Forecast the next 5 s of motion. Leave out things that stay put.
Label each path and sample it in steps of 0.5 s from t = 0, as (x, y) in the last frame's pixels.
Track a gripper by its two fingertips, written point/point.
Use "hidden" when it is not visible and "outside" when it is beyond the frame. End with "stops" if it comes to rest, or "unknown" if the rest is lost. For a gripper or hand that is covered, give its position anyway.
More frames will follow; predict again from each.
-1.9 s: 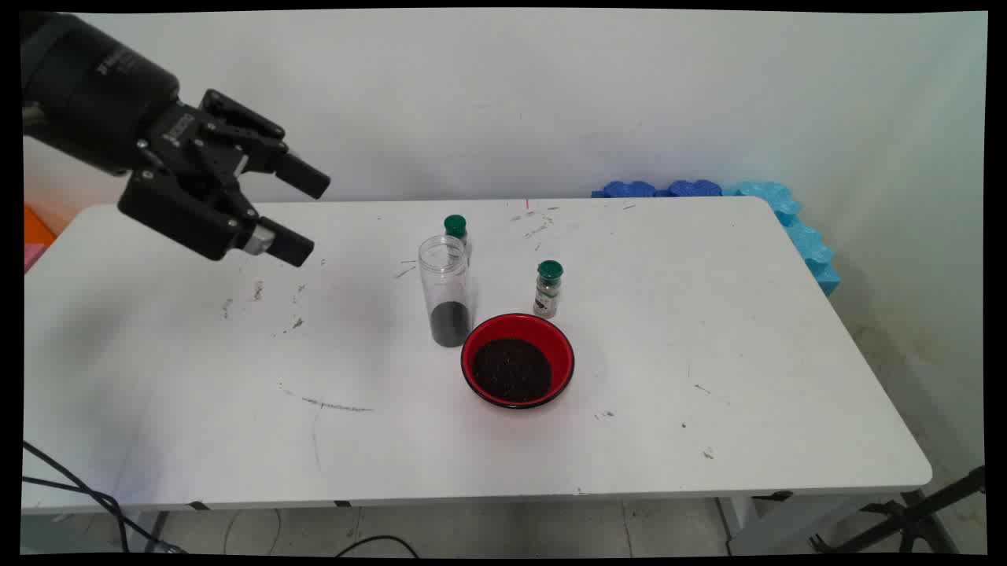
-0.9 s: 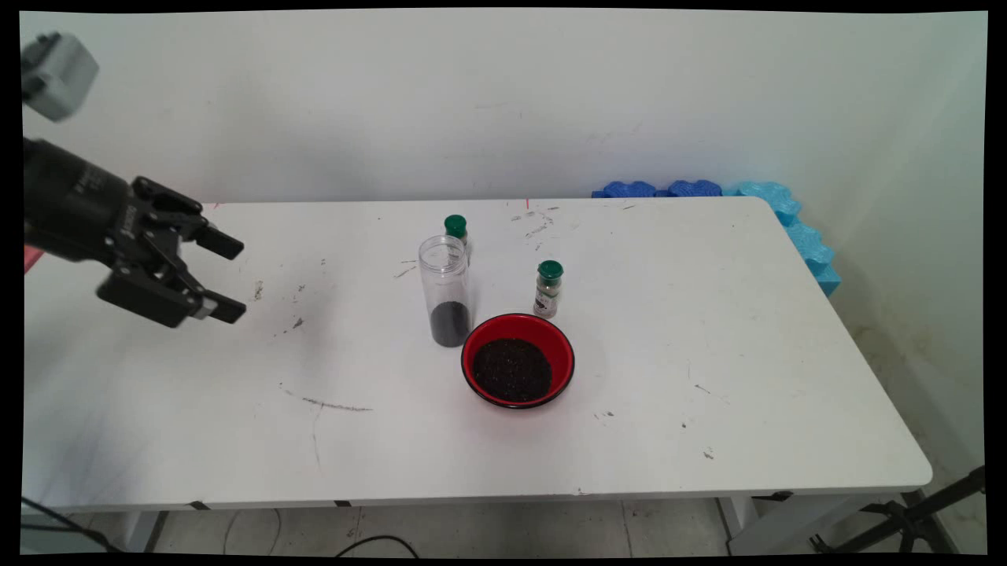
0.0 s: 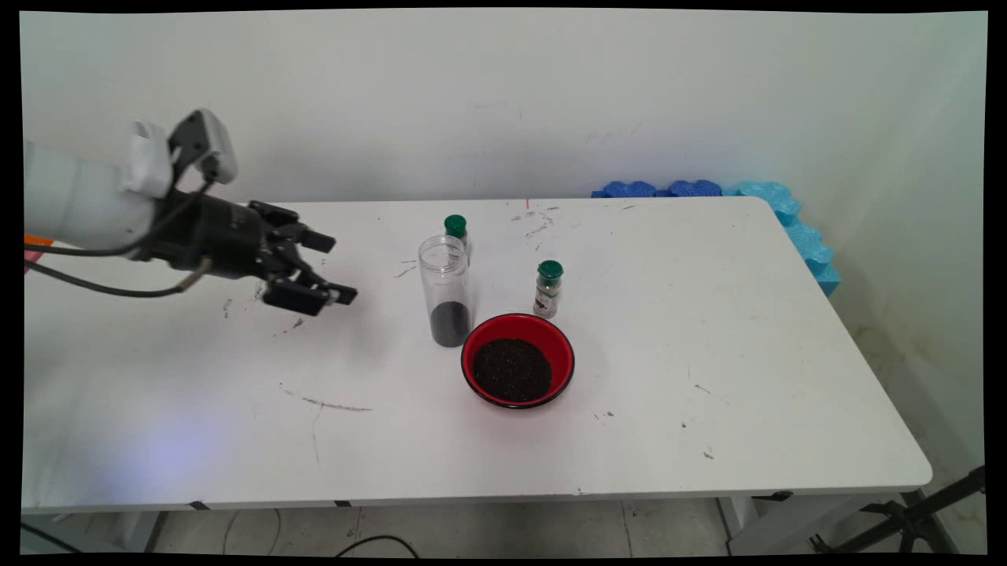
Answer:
clear plastic jar: (447, 292) (447, 292) (447, 292) (447, 292) (447, 292) (429, 293) (404, 297) (381, 314) (385, 351) (417, 387) (459, 414)
black two-finger gripper: (354, 296)/(332, 245) (401, 287)/(378, 239) (436, 286)/(411, 241) (454, 291)/(430, 247) (463, 291)/(442, 256) (445, 293)/(427, 258) (418, 296)/(404, 260) (394, 310)/(382, 270) (400, 345)/(390, 298) (435, 377)/(426, 327) (482, 392)/(468, 354)

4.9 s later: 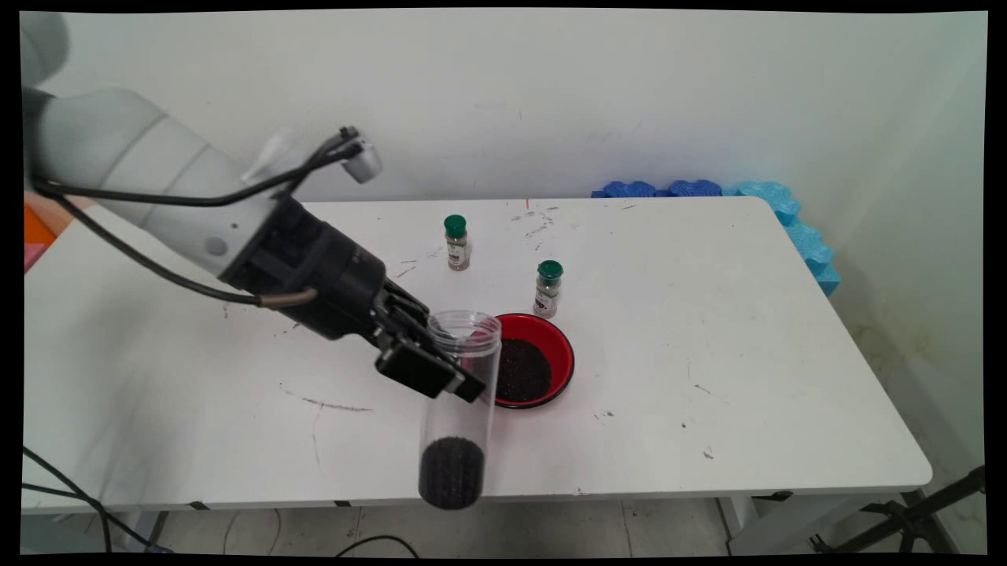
clear plastic jar: (458, 412) (467, 424) (478, 417) (489, 409) (502, 402) (520, 394) (541, 381) (563, 357) (582, 330) (591, 314) (596, 305)
black two-finger gripper: (480, 392)/(467, 352) (495, 396)/(472, 368) (501, 381)/(471, 368) (506, 365)/(470, 367) (514, 351)/(471, 368) (525, 340)/(480, 369) (538, 327)/(495, 368) (553, 308)/(513, 358) (563, 288)/(535, 344) (567, 276)/(547, 336) (570, 272)/(553, 330)

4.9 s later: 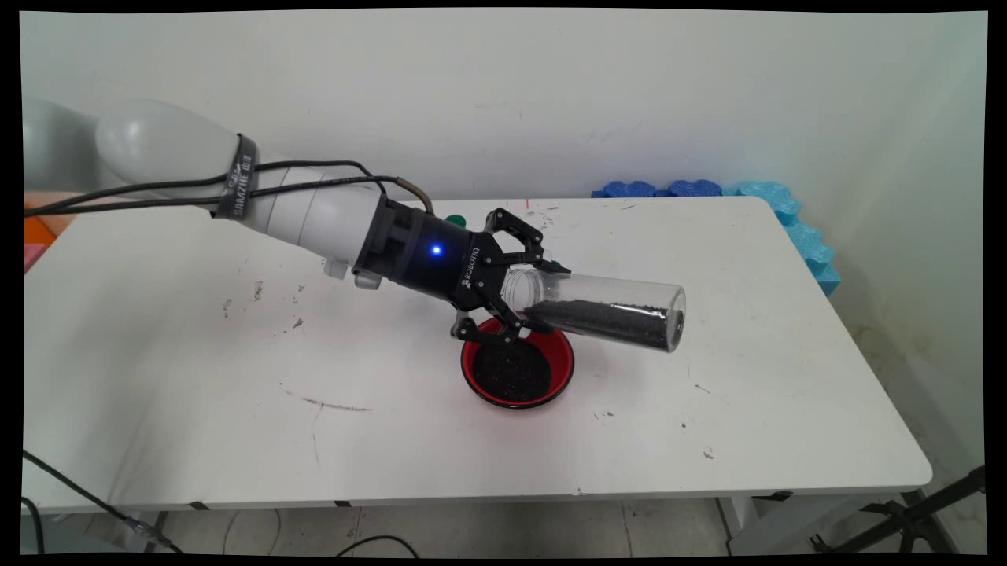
clear plastic jar: (595, 305) (601, 302) (603, 299) (604, 296) (600, 293) (599, 287) (604, 281) (610, 271) (617, 256) (621, 246) (622, 239)
black two-finger gripper: (570, 272)/(552, 330) (574, 271)/(560, 332) (575, 270)/(564, 331) (575, 269)/(566, 330) (569, 266)/(563, 329) (569, 263)/(563, 326) (573, 259)/(568, 320) (578, 251)/(576, 312) (582, 241)/(583, 298) (583, 235)/(586, 290) (582, 231)/(587, 285)

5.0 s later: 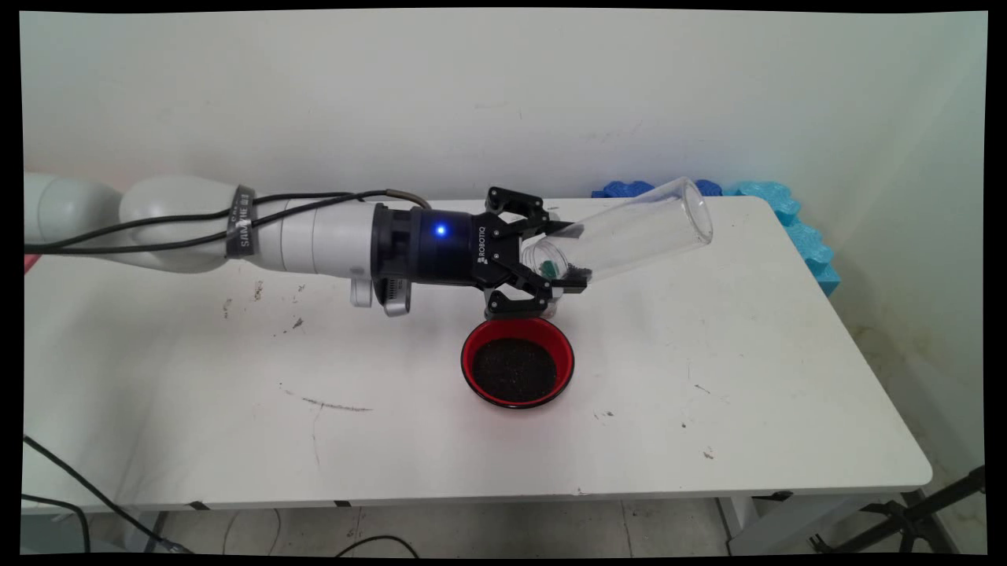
clear plastic jar: (622, 239) (610, 260) (594, 288) (578, 311) (566, 303) (553, 286) (541, 263) (520, 229) (490, 200) (462, 187) (447, 197)
black two-finger gripper: (582, 231)/(587, 285) (576, 244)/(575, 302) (567, 259)/(558, 317) (559, 270)/(540, 325) (556, 256)/(527, 302) (554, 234)/(517, 268) (552, 213)/(513, 229) (537, 193)/(506, 186) (508, 179)/(487, 153) (479, 175)/(463, 138) (462, 187)/(446, 150)

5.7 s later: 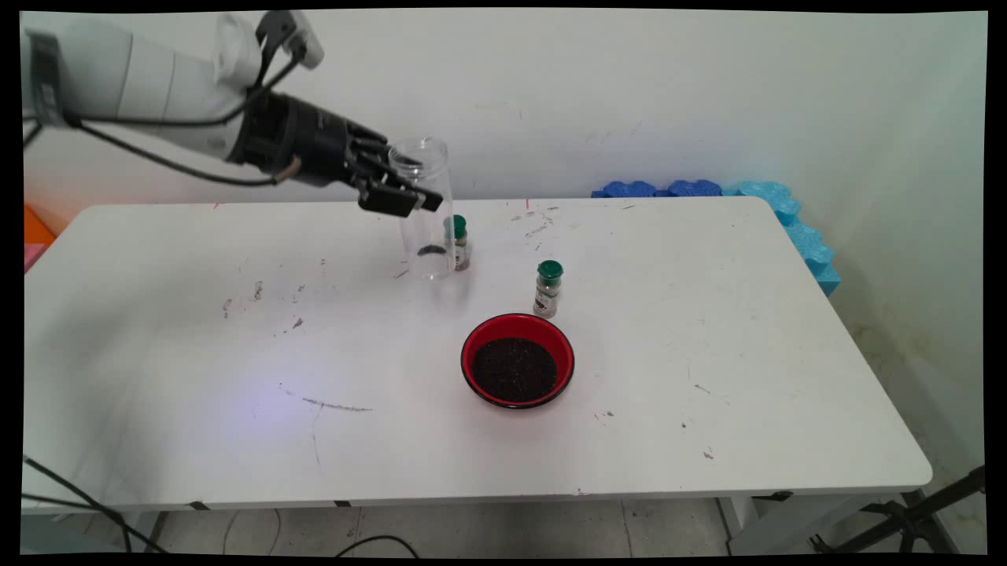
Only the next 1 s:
clear plastic jar: (426, 211) (425, 245) (430, 272)
black two-finger gripper: (439, 203)/(423, 167) (436, 234)/(419, 202) (441, 261)/(423, 233)

